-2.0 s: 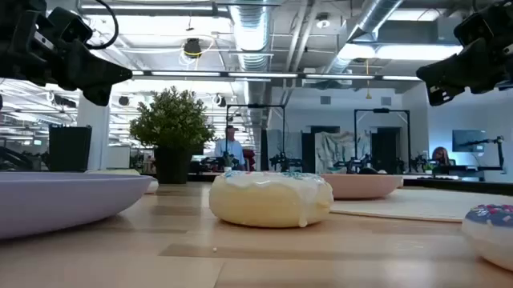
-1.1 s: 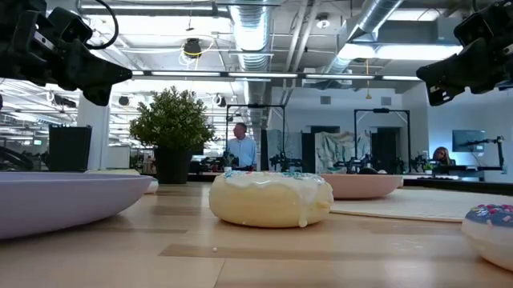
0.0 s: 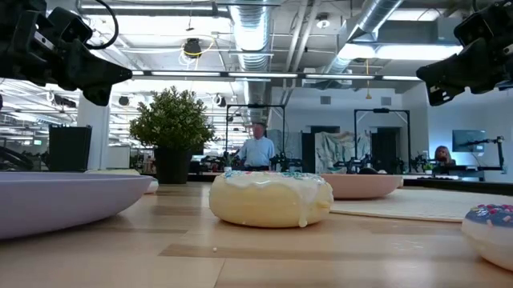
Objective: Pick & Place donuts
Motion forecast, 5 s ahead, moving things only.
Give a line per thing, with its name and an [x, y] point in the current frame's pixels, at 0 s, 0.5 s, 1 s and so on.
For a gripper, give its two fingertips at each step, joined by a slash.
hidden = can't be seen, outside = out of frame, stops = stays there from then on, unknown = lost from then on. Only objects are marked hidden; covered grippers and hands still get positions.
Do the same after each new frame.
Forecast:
robot's right gripper: [417, 77]/[417, 77] [417, 78]/[417, 78] [416, 72]/[416, 72] [381, 15]/[381, 15] [361, 73]/[361, 73] [364, 129]/[382, 133] [379, 165]/[404, 166] [383, 179]/[407, 179] [377, 181]/[400, 182] [376, 182]/[397, 183] [379, 182]/[392, 183]

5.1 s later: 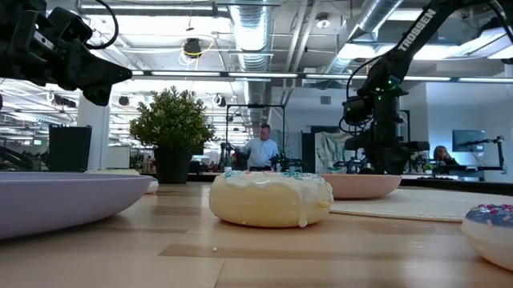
donut with light blue icing: hidden hidden hidden [349, 147] [354, 162] [357, 164] [357, 170] [355, 178] stops
robot's right gripper: [380, 182]/[392, 183] [372, 163]/[383, 165] [339, 122]/[348, 128] [353, 162]/[362, 164] [357, 166]/[364, 168] [358, 168]/[364, 169] [357, 167]/[365, 169] [357, 141]/[363, 147] [388, 103]/[388, 112] [399, 79]/[399, 89] [397, 81]/[399, 91]

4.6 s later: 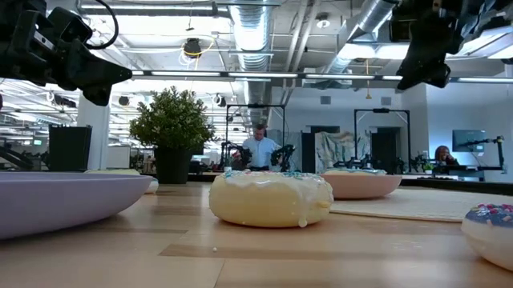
small white donut: [137, 185] [137, 185] [137, 185] [137, 185] [137, 185] [137, 185] [137, 185] [137, 185] [134, 174] [128, 157] [122, 140]
robot's left gripper: [129, 76]/[129, 76] [130, 62]/[130, 62] [173, 62]/[173, 62] [208, 92]/[208, 91] [190, 118]/[200, 112] [138, 147]/[148, 146] [150, 162]/[151, 164] [142, 183]/[141, 189] [131, 198]/[129, 205] [139, 190]/[138, 195] [110, 150]/[120, 149]
robot's right gripper: [399, 79]/[399, 89] [397, 81]/[399, 91] [397, 81]/[399, 91] [419, 95]/[420, 103] [430, 100]/[430, 107] [421, 96]/[424, 104] [411, 90]/[415, 100] [407, 88]/[411, 97] stops

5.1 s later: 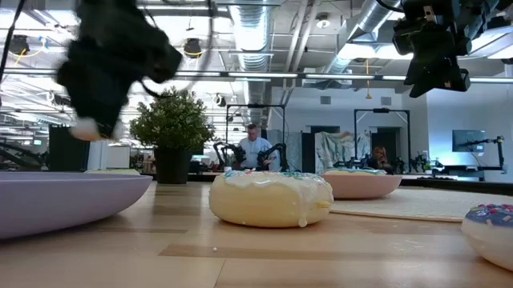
robot's left gripper: [85, 141]/[98, 139] outside outside outside outside outside outside [137, 139]/[149, 129] [254, 106]/[254, 105] [183, 142]/[183, 142] [134, 92]/[134, 92]
robot's right gripper: [407, 88]/[411, 97] [406, 87]/[411, 97] [407, 88]/[411, 97] [404, 87]/[409, 96] [398, 82]/[402, 92] [398, 82]/[402, 92] [398, 82]/[402, 92] [389, 88]/[393, 96] [392, 92]/[396, 99] [458, 98]/[467, 106] outside

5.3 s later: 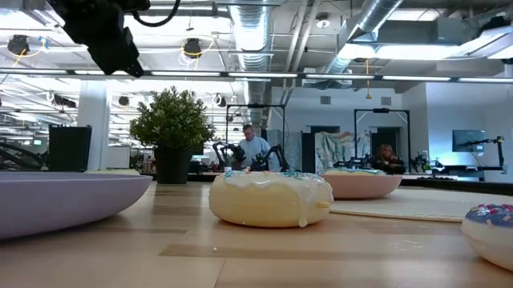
golden donut with pale icing: hidden hidden hidden hidden [402, 94] [281, 111] [295, 159] [302, 161] [302, 161] [302, 163] [300, 168]
robot's left gripper: [143, 75]/[143, 75] [144, 77]/[144, 77] [147, 77]/[147, 77] [145, 77]/[145, 77] [133, 79]/[133, 79] [136, 79]/[136, 79] stops
robot's right gripper: outside outside outside outside [370, 74]/[384, 90] [263, 112]/[273, 120] [279, 155]/[288, 159] [288, 161]/[296, 163] [288, 161]/[296, 163] [284, 160]/[299, 164] [281, 150]/[301, 157]

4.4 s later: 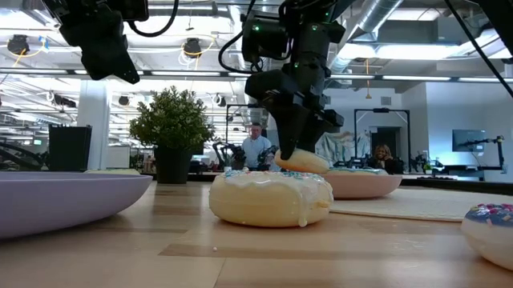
golden donut with pale icing: [302, 162] [300, 167] [298, 172] stops
robot's left gripper: [139, 81]/[139, 81] [139, 82]/[139, 82] [137, 83]/[137, 83] [145, 87]/[145, 87] [154, 94]/[154, 94] stops
robot's right gripper: [285, 160]/[297, 164] [282, 157]/[303, 163] [277, 110]/[294, 120] [292, 145]/[309, 149] [287, 168]/[302, 169] [284, 168]/[298, 168] [285, 168]/[301, 169] [280, 169]/[302, 169] [289, 182]/[315, 185] [287, 187]/[311, 187] [289, 189]/[308, 188]

